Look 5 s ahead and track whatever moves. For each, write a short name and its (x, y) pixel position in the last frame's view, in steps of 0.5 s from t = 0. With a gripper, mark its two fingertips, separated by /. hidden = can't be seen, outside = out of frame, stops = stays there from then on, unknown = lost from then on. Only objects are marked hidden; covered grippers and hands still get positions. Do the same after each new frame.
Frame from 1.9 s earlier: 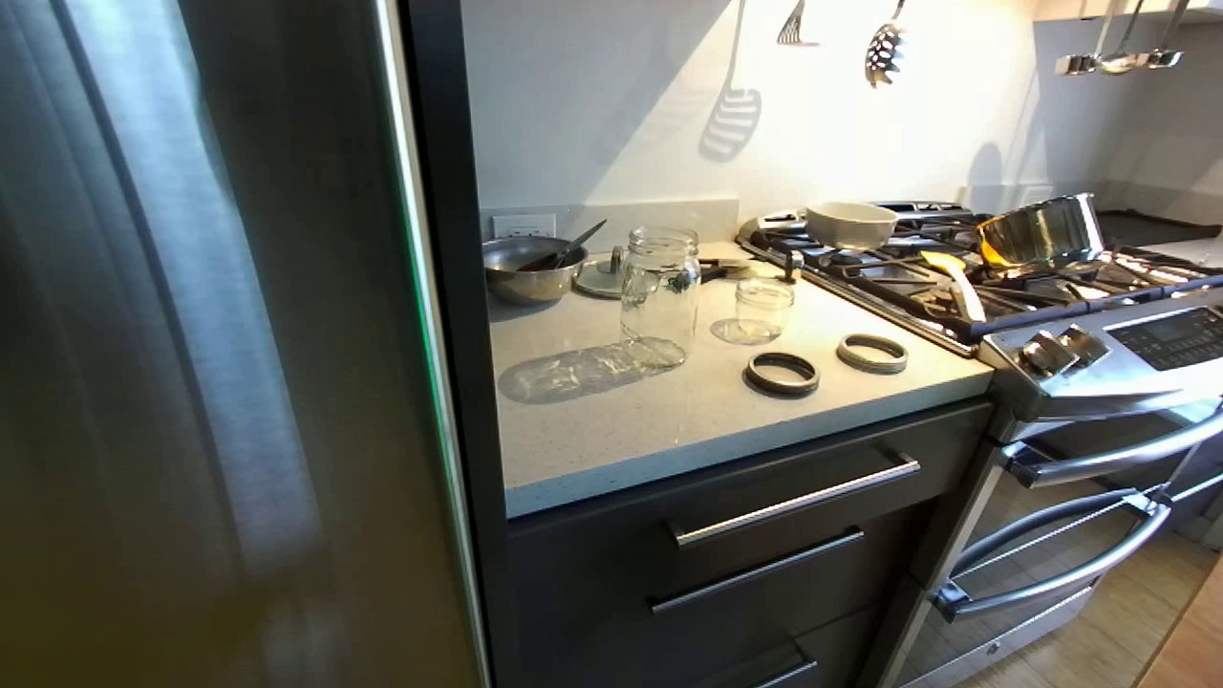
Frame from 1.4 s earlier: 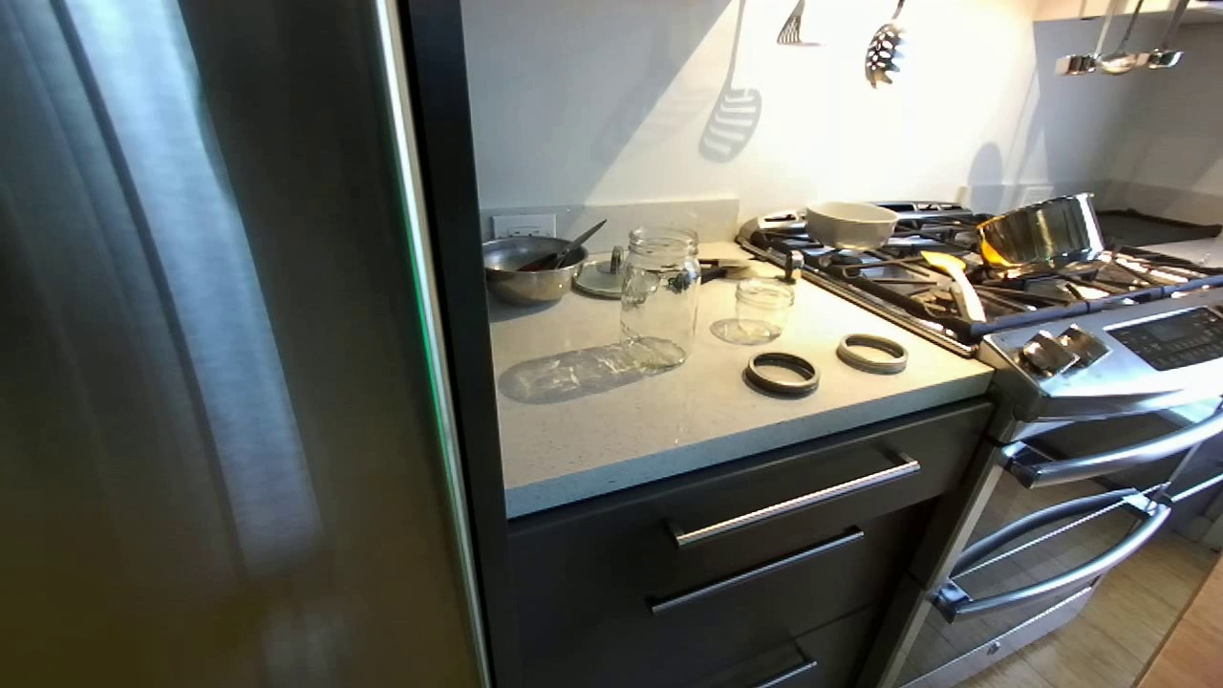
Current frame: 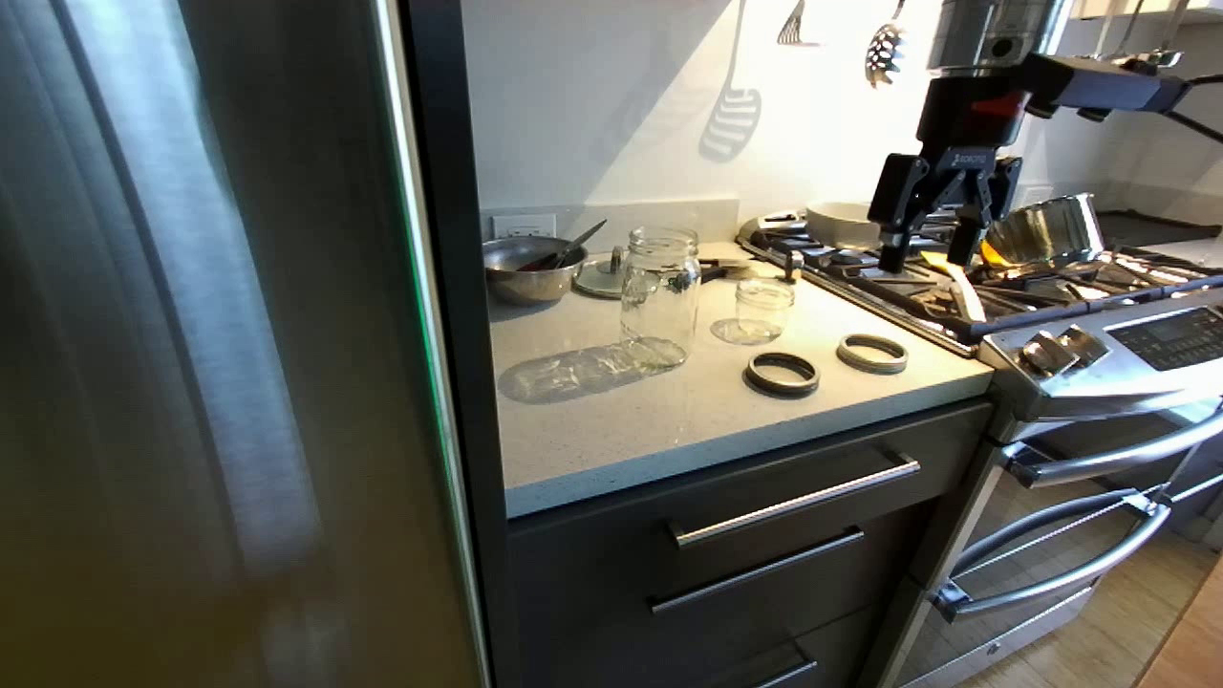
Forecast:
dark jar lid ring: (782, 375) (782, 375) (782, 375) (782, 375) (782, 375) (782, 375) (789, 378) (791, 374) (782, 338) (779, 294) (775, 284)
gripper: (953, 266)/(891, 273) (902, 285)/(844, 292) (864, 325)/(814, 333) (848, 343)/(803, 353) (838, 348)/(795, 358) (823, 361)/(797, 366) (813, 369)/(809, 370) (813, 367)/(809, 368) (804, 328)/(800, 330) (800, 271)/(797, 273) (800, 276)/(796, 278)

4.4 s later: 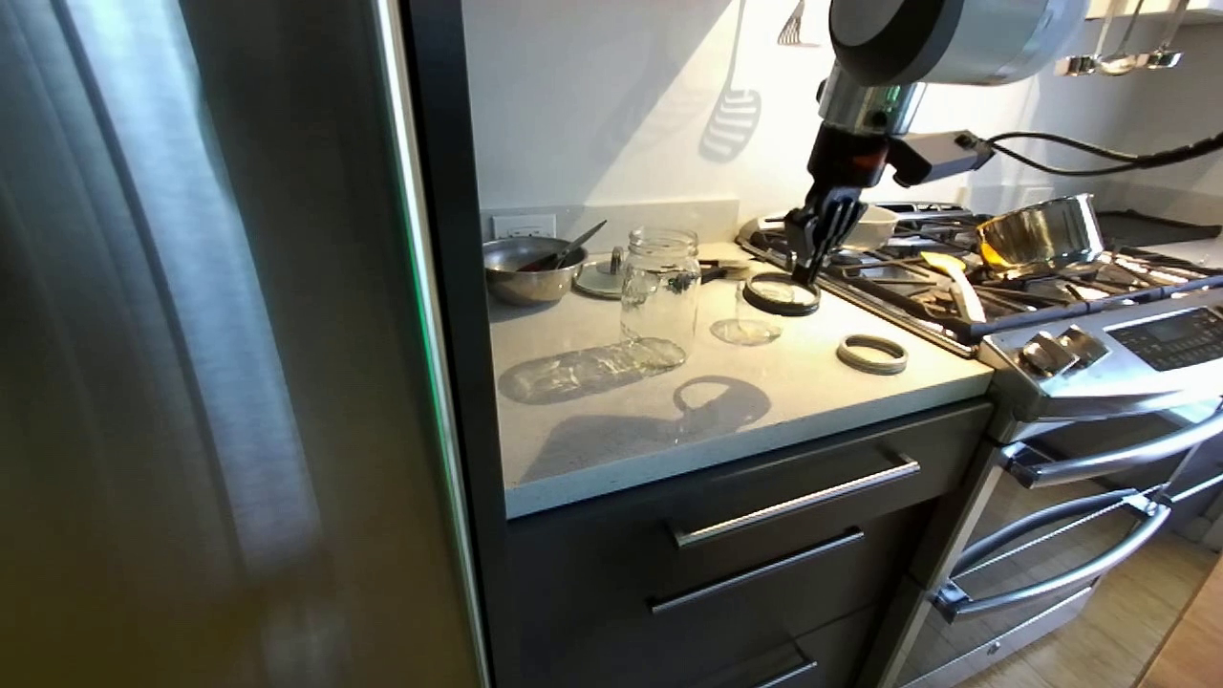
dark jar lid ring: (780, 294) (778, 291) (756, 249) (731, 229) (707, 214) (687, 218) (671, 222) (664, 227) stops
gripper: (803, 280)/(799, 282) (801, 277)/(797, 279) (781, 240)/(777, 242) (749, 212)/(746, 213) (731, 202)/(727, 204) (711, 209)/(707, 210) (696, 211)/(692, 213) (690, 217)/(686, 218) stops

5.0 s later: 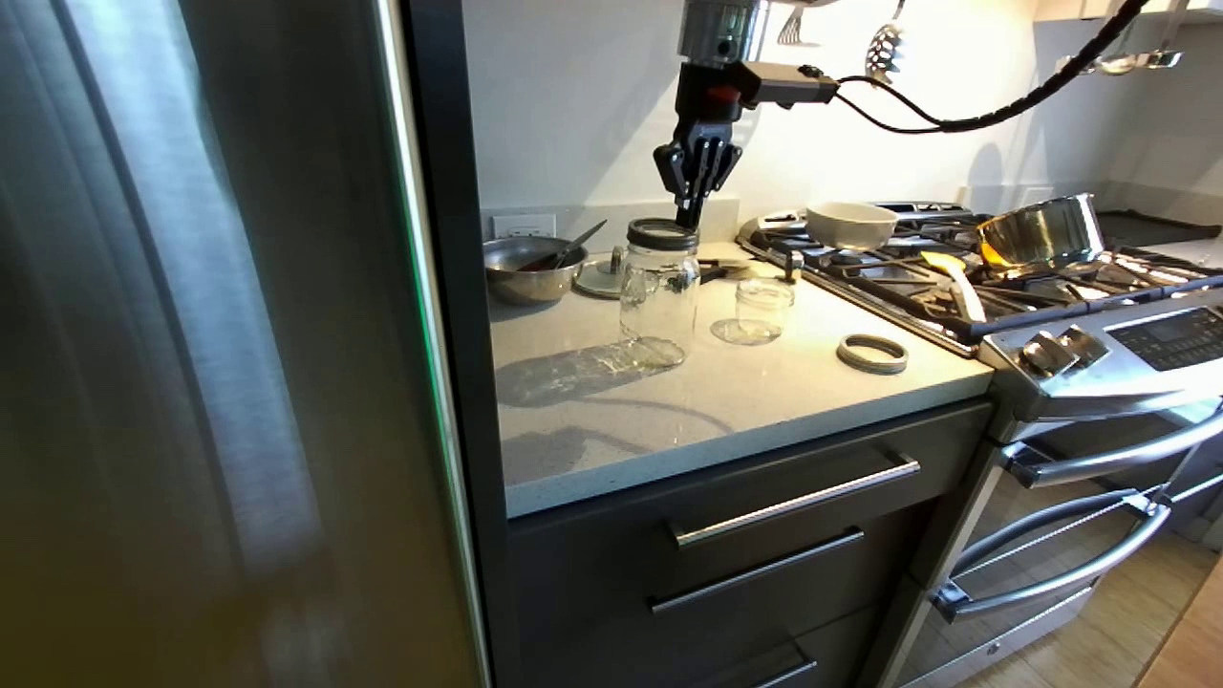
gripper: (689, 225)/(685, 226) (690, 226)/(685, 227) (690, 226)/(686, 227) (703, 216)/(672, 223) (718, 182)/(672, 191) (788, 161)/(751, 167) (862, 212)/(846, 220) (885, 224)/(869, 232) (908, 246)/(896, 258) (919, 272)/(916, 287) (914, 290)/(915, 311)

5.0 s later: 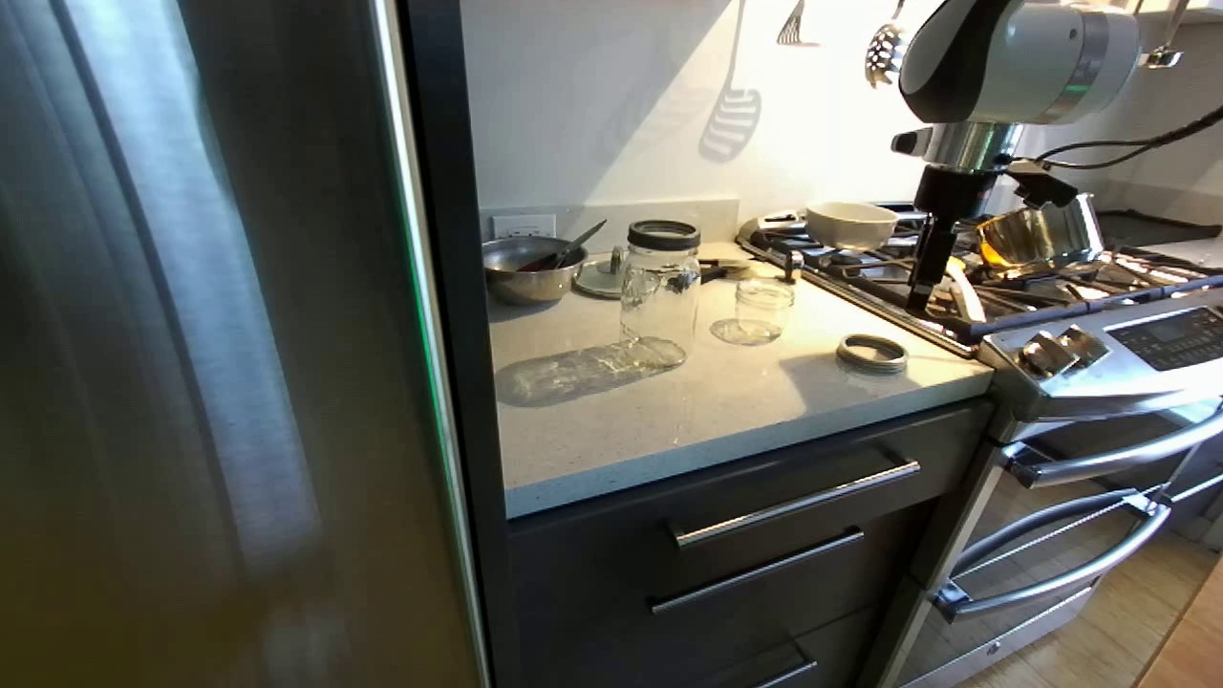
gripper: (914, 290)/(915, 311) (905, 308)/(904, 330) (896, 316)/(895, 337) (889, 327)/(887, 344) (885, 329)/(882, 346) (883, 333)/(879, 347) (879, 342)/(878, 345) (875, 331)/(874, 335) (877, 327)/(873, 341) (878, 335)/(874, 348) (875, 344)/(875, 347)

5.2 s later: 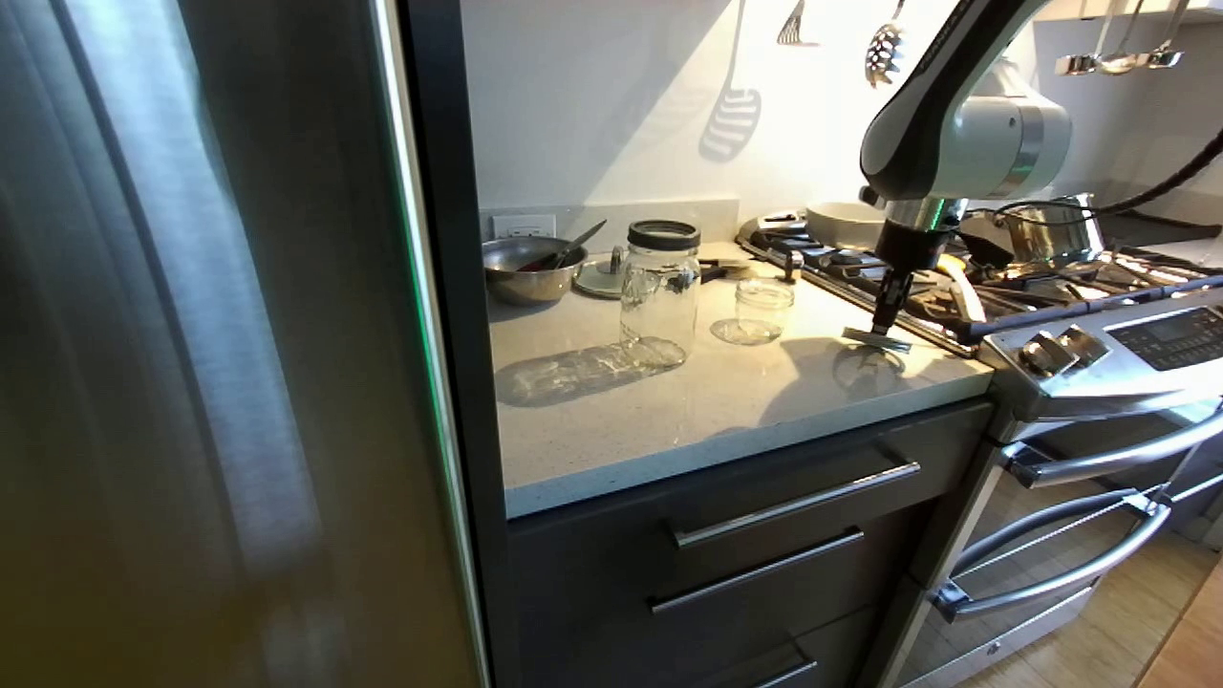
silver jar lid ring: (875, 340) (874, 306) (861, 267) (840, 267) (820, 266) (813, 264) (798, 270) (788, 276) (779, 281) stops
gripper: (875, 344)/(874, 346) (871, 314)/(870, 316) (861, 263)/(860, 266) (837, 257)/(836, 260) (818, 261)/(817, 264) (819, 261)/(817, 264) (801, 264)/(800, 267) (794, 266)/(793, 269) (784, 274)/(783, 277) stops

